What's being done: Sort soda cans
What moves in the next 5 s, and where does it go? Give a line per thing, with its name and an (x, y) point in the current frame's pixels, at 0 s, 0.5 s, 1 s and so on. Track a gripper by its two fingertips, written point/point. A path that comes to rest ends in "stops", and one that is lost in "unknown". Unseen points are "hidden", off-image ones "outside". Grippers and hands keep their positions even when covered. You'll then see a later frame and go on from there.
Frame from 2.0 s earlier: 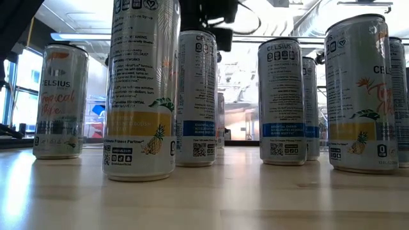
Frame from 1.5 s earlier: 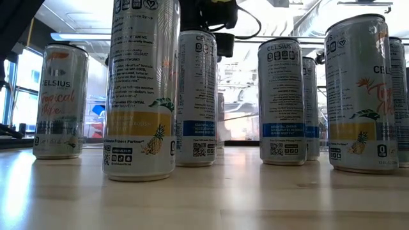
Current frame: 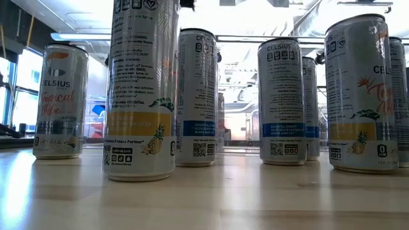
robot's left gripper: (178, 49)/(179, 44) (142, 74)/(144, 74) (142, 91)/(147, 91) (149, 94)/(150, 94) (147, 117)/(147, 117) (148, 119)/(148, 119) (146, 99)/(146, 99) (139, 64)/(139, 64) stops
robot's right gripper: outside (246, 9)/(264, 24) (230, 44)/(244, 54) (232, 46)/(242, 58) (229, 45)/(240, 57) (230, 46)/(241, 58) (220, 54)/(231, 66) (210, 86)/(224, 94) (207, 93)/(220, 97) (207, 99)/(221, 103) (207, 102)/(220, 105)

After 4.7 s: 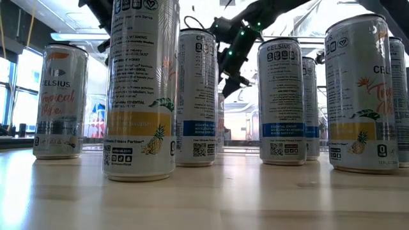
white can with red band: (214, 123) (214, 123) (214, 123) (226, 119) (229, 76) (229, 7) (293, 1) hidden (392, 72) (384, 81) (382, 86)
pineapple can with yellow band: (361, 94) (361, 94) (361, 94) (361, 94) (361, 94) (361, 94) (361, 94) (361, 94) (354, 95) (339, 99) (333, 100)
robot's left gripper: (139, 62)/(139, 61) (139, 62)/(139, 61) (139, 61)/(139, 61) (139, 62)/(139, 62) (138, 62)/(138, 62) (143, 59)/(143, 59) (158, 50)/(158, 50) (164, 44)/(164, 44) stops
robot's right gripper: (208, 100)/(221, 104) (204, 105)/(217, 109) (207, 109)/(219, 111) (218, 108)/(228, 108) (226, 65)/(236, 68) outside outside outside outside/(389, 46) (366, 42)/(353, 64) (372, 34)/(351, 67)

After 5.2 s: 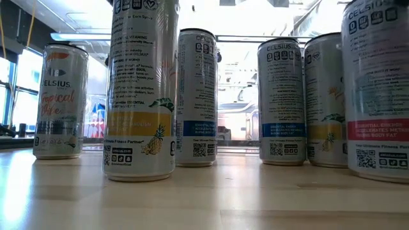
robot's left gripper: (164, 45)/(164, 45) (163, 46)/(163, 46) (155, 18)/(155, 18) (156, 28)/(159, 26) (153, 34)/(161, 28) (153, 33)/(161, 28) (153, 34)/(161, 28) (153, 34)/(161, 28) (153, 34)/(161, 28) (151, 33)/(159, 28) (146, 29)/(154, 25)
robot's right gripper: (403, 19)/(367, 67) outside (206, 16)/(227, 31) (199, 78)/(218, 87) (191, 77)/(208, 86) (186, 94)/(205, 101) (185, 104)/(204, 109) (191, 108)/(211, 111) (194, 109)/(208, 110) (197, 106)/(208, 107) (206, 67)/(215, 69)

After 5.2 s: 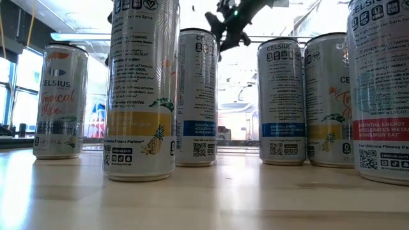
white can with red band: hidden (196, 21) hidden hidden hidden hidden (223, 71) (215, 77) (217, 85) (219, 85) (224, 85)
robot's left gripper: (146, 30)/(154, 25) (175, 7)/outside outside outside outside outside outside stops
robot's right gripper: (206, 50)/(215, 54) (197, 9)/(204, 19) outside outside outside (239, 7)/(242, 35) (208, 29)/(218, 44) (210, 46)/(221, 58) (207, 51)/(219, 61) (204, 53)/(220, 66) (220, 51)/(232, 63)

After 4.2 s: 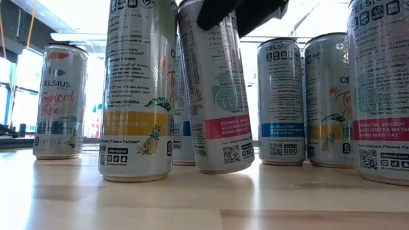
white can with red band: (216, 84) (221, 85) (226, 85) (229, 86) (230, 89) stops
robot's left gripper: outside outside outside outside outside outside (179, 0)/outside (179, 30)/(183, 19) (172, 42)/(175, 33) (166, 69)/(166, 69) (153, 73)/(154, 73)
robot's right gripper: (207, 50)/(220, 63) (204, 51)/(219, 65) (223, 51)/(235, 64) (223, 55)/(234, 66) (226, 62)/(239, 78) (243, 34)/(246, 57) outside/(247, 23) outside/(226, 17) (249, 68)/(251, 68) (247, 94)/(248, 94) (249, 102)/(249, 102)

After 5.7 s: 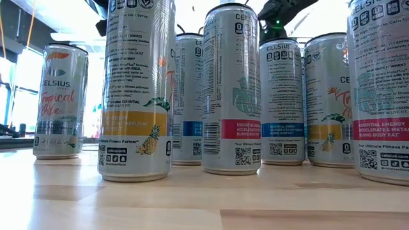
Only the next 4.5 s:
robot's left gripper: (159, 102)/(159, 102) (164, 110)/(164, 110) (175, 109)/(175, 109) (179, 104)/(179, 104) (164, 97)/(164, 97) (146, 100)/(146, 100) (154, 106)/(154, 106) (160, 116)/(160, 116) (167, 113)/(167, 113) (176, 118)/(176, 118)
robot's right gripper: (246, 112)/(246, 112) (255, 115)/(255, 115) (260, 123)/(260, 123) (248, 119)/(248, 119) (245, 108)/(245, 108) (241, 100)/(241, 100) (242, 101)/(242, 101) (253, 106)/(253, 106) (263, 120)/(263, 120) (251, 116)/(251, 116)

